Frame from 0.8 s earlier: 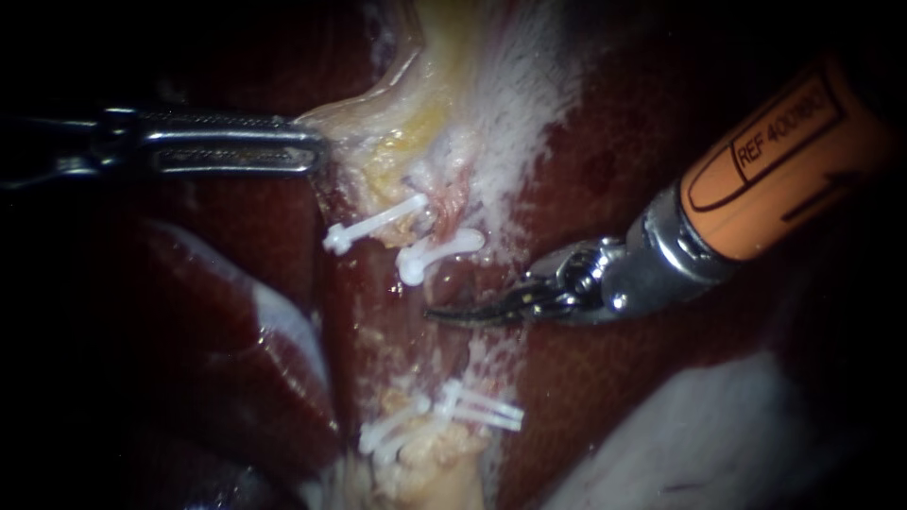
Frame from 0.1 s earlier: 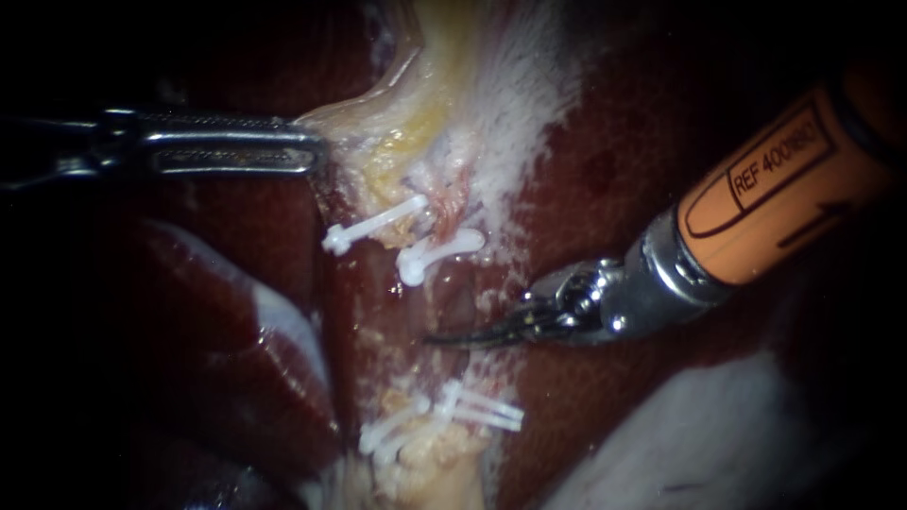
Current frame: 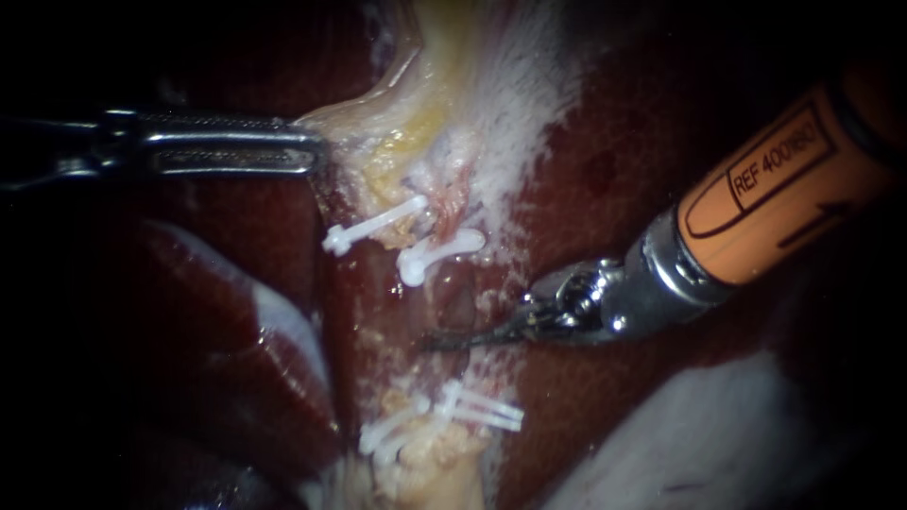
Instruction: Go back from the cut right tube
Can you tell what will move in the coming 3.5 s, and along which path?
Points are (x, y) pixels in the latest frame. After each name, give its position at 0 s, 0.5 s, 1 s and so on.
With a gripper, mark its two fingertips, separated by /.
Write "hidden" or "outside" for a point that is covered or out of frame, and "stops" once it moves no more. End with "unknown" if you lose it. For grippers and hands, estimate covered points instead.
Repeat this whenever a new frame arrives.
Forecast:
gallbladder with clipped tube stumps: (412, 125) (411, 126) (410, 127) (410, 127) (412, 129) (422, 134) (433, 139) (435, 140)
left gripper: (325, 140)/(323, 164) (323, 142)/(322, 166) (322, 143)/(321, 168) (321, 145)/(320, 169) (325, 149)/(323, 173) (353, 173)/(349, 196) (389, 206)/(384, 228) (395, 210)/(391, 231)
right gripper: (425, 336)/(418, 347) (441, 322)/(424, 364) (483, 302)/(489, 361) (529, 272)/(551, 346) (559, 246)/(585, 326) (560, 249)/(587, 330) stops

